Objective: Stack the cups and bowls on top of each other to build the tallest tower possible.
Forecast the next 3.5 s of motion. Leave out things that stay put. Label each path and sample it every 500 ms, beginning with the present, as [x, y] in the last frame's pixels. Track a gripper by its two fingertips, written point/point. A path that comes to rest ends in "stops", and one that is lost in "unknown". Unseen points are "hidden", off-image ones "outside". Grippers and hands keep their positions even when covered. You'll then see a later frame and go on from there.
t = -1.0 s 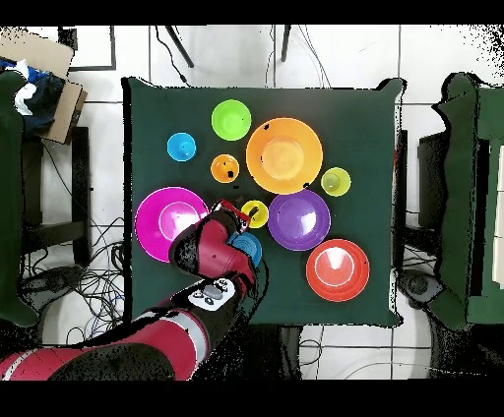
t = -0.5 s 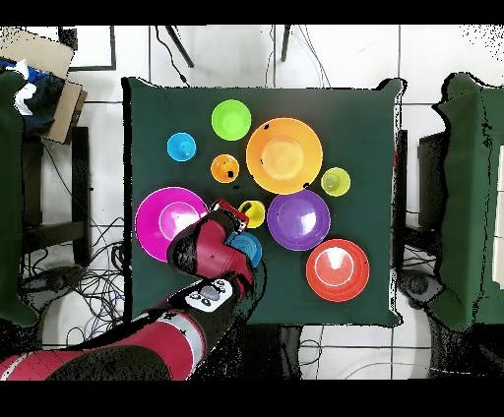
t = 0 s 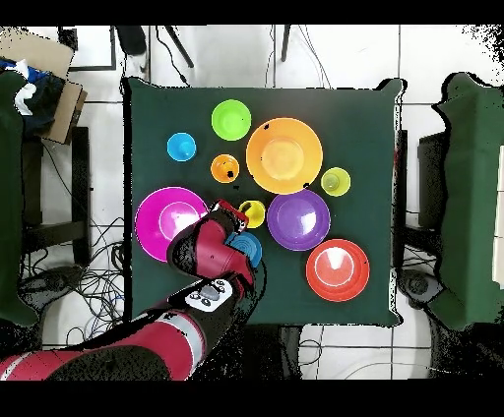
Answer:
yellow cup: [251, 214] [248, 215] [232, 227] [219, 233] [210, 227] [193, 204] [174, 167] [160, 126]
gripper: [246, 200]/[246, 200] [243, 202]/[243, 202] [223, 217]/[223, 217] [215, 220]/[215, 220] [205, 215]/[205, 215] [186, 192]/[186, 192] [168, 152]/[168, 152] [153, 113]/[153, 113]

